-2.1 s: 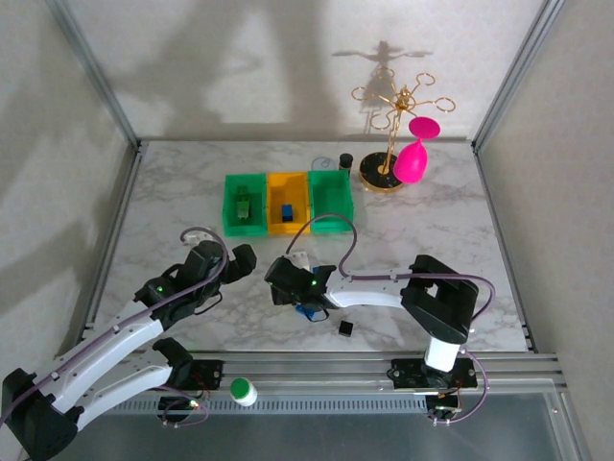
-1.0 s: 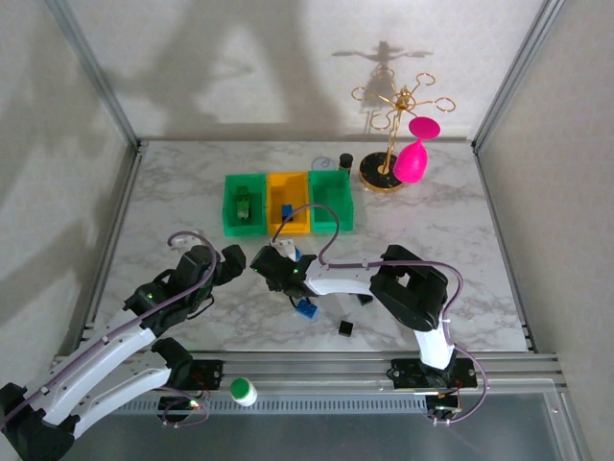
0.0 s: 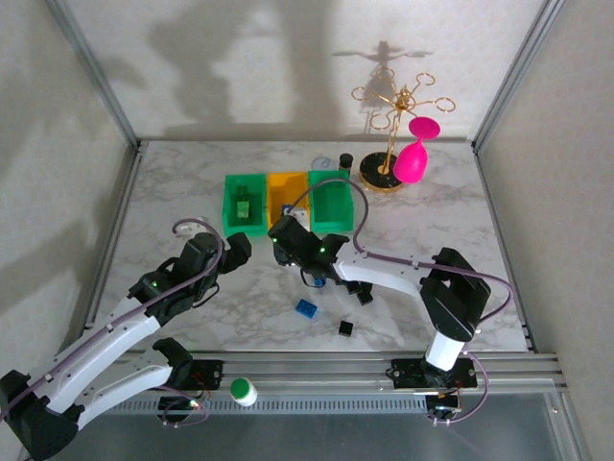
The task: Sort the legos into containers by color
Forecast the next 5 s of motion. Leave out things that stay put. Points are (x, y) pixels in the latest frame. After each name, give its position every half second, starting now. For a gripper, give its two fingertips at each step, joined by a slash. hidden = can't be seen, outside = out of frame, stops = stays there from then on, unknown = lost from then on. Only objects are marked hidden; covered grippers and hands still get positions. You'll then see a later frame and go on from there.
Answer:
blue lego brick: hidden hidden hidden hidden hidden (279, 217) (282, 205) hidden hidden (286, 193) (286, 193)
robot's left gripper: (208, 253)/(240, 239) (208, 253)/(240, 238) (207, 253)/(240, 238) (205, 252)/(237, 237) (202, 252)/(234, 237) (199, 246)/(231, 230) (200, 239)/(230, 222) (201, 239)/(231, 222) (202, 237)/(232, 219) (210, 243)/(239, 227) (223, 255)/(252, 241)
robot's right gripper: (281, 246)/(291, 245) (279, 257)/(289, 256) (278, 265)/(290, 263) (277, 268)/(292, 266) (277, 265)/(287, 263) (277, 215)/(289, 214) (285, 196)/(295, 196) (280, 198)/(292, 197) (280, 194)/(294, 193) (302, 216)/(319, 215) (311, 247)/(330, 244)

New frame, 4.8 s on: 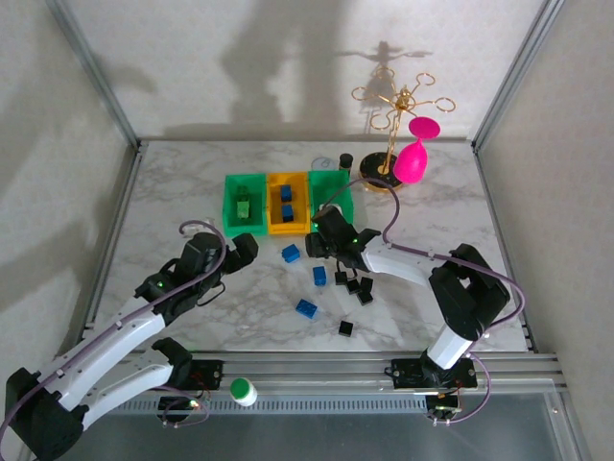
robot's left gripper: (220, 254)/(249, 240) (223, 255)/(252, 241) (220, 256)/(250, 241) (218, 254)/(248, 240) (212, 241)/(243, 225) (203, 234)/(234, 216) (203, 233)/(233, 215) (207, 235)/(236, 218) (215, 252)/(244, 237) (215, 257)/(243, 241) (213, 257)/(242, 241)
robot's right gripper: (312, 243)/(331, 240) (308, 249)/(326, 245) (307, 245)/(320, 241) (310, 244)/(320, 241) (292, 214)/(304, 211) (276, 203)/(288, 201) (278, 201)/(291, 199) (288, 206)/(305, 203) (286, 245)/(305, 239) (283, 254)/(301, 246) (280, 253)/(297, 244)

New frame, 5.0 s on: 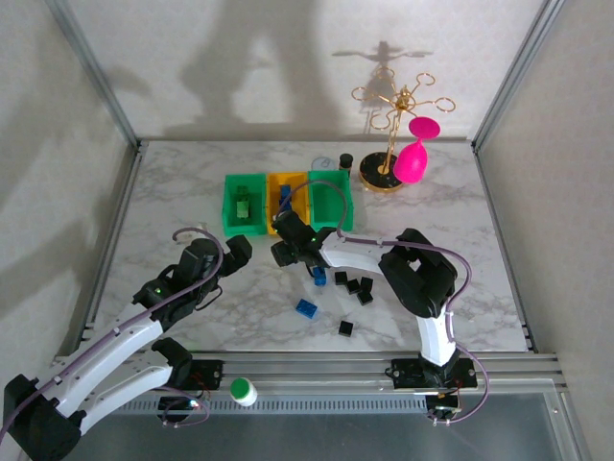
robot's left gripper: (213, 257)/(242, 241) (213, 258)/(241, 242) (212, 258)/(241, 242) (213, 248)/(242, 232) (219, 239)/(249, 224) (220, 239)/(250, 224) (219, 238)/(249, 222) (219, 243)/(248, 227) (232, 257)/(260, 244) stops
robot's right gripper: (280, 252)/(297, 244) (281, 253)/(297, 246) (282, 253)/(295, 247) (276, 230)/(290, 226) (278, 197)/(292, 194) (277, 192)/(292, 190) (278, 193)/(296, 190) (290, 224)/(312, 220) (313, 267)/(333, 264) (313, 276)/(328, 274) (312, 273)/(323, 271)

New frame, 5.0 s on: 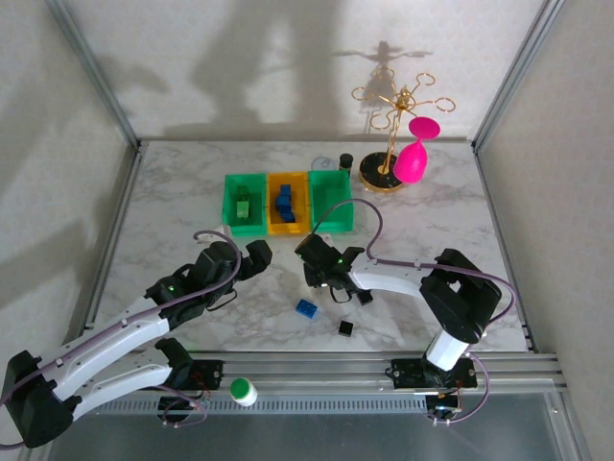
robot's left gripper: (235, 259)/(264, 246) (234, 256)/(263, 243) (226, 236)/(257, 222) (219, 232)/(249, 216) (220, 231)/(250, 216) (221, 230)/(250, 215) (231, 246)/(260, 233) (228, 260)/(258, 248) stops
robot's right gripper: (312, 273)/(323, 271) (308, 267)/(319, 265) (290, 214)/(302, 213) (282, 194)/(293, 193) (280, 196)/(292, 194) (280, 193)/(297, 191) (295, 253)/(315, 246) (303, 310)/(323, 298) (304, 316)/(322, 305) (303, 310)/(315, 303) (304, 302)/(314, 297)

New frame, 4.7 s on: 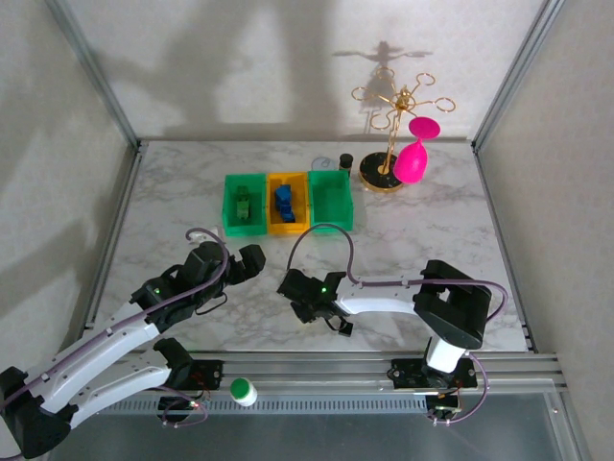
robot's left gripper: (227, 263)/(258, 251) (225, 258)/(256, 247) (217, 242)/(248, 228) (215, 235)/(246, 220) (217, 234)/(247, 219) (220, 235)/(249, 220) (239, 254)/(268, 243) (243, 262)/(271, 250) (243, 263)/(272, 251) (243, 263)/(272, 251) (241, 246)/(272, 236)
robot's right gripper: (303, 309)/(313, 302) (299, 285)/(309, 280) (285, 224)/(296, 222) (282, 196)/(293, 194) (279, 195)/(294, 192) (293, 196)/(312, 193) (320, 252)/(341, 251) (334, 271)/(352, 269) (334, 273)/(348, 271) (336, 272)/(345, 271) (327, 232)/(338, 232)

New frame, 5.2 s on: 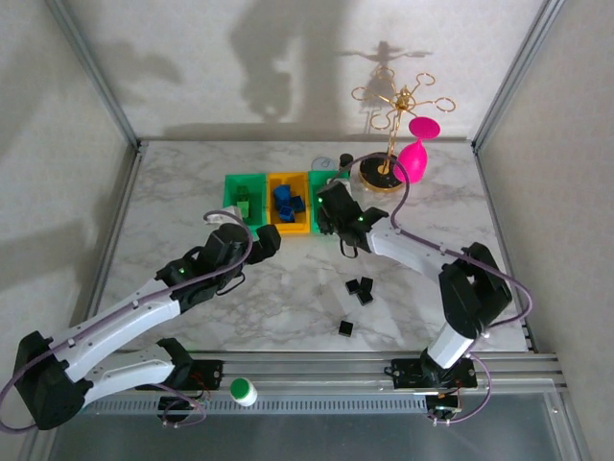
black lego brick: (365, 298) (365, 298) (365, 298) (365, 298) (365, 298) (365, 298) (366, 303) (367, 309) stops
black lego brick: (366, 284) (366, 284) (366, 284) (366, 284) (366, 284) (366, 284) hidden hidden (367, 299) stops
robot's left gripper: (240, 241)/(271, 230) (228, 235)/(259, 221) (227, 235)/(257, 221) (226, 234)/(256, 220) (235, 246)/(266, 234) (244, 258)/(274, 247) (243, 257)/(274, 247) stops
robot's right gripper: (325, 216)/(336, 216) (327, 199)/(337, 199) (323, 195)/(334, 195) (323, 189)/(336, 189) (340, 222)/(355, 223) (343, 266)/(360, 266) (336, 276)/(354, 275) (335, 291)/(355, 288) (331, 288)/(349, 285) stops

